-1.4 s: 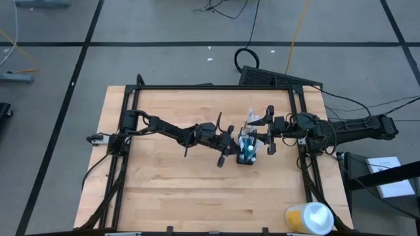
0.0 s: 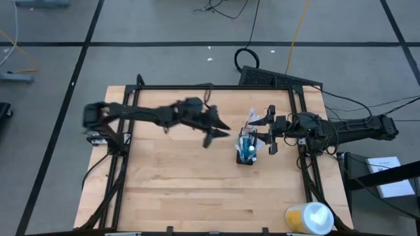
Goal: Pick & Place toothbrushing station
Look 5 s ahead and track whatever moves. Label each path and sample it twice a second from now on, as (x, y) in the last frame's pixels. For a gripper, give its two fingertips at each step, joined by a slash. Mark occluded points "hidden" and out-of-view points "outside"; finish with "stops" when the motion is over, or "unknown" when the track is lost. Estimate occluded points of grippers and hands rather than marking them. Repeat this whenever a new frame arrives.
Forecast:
robot's left gripper: (232, 130)/(232, 136) (192, 116)/(193, 122) (162, 116)/(164, 121) (163, 122)/(164, 127) stops
robot's right gripper: (249, 132)/(249, 124) (263, 132)/(263, 124) (265, 127)/(266, 119) (262, 130)/(263, 122) (262, 132)/(263, 124) (265, 132)/(265, 125) (264, 134)/(265, 127) (262, 138)/(263, 131) stops

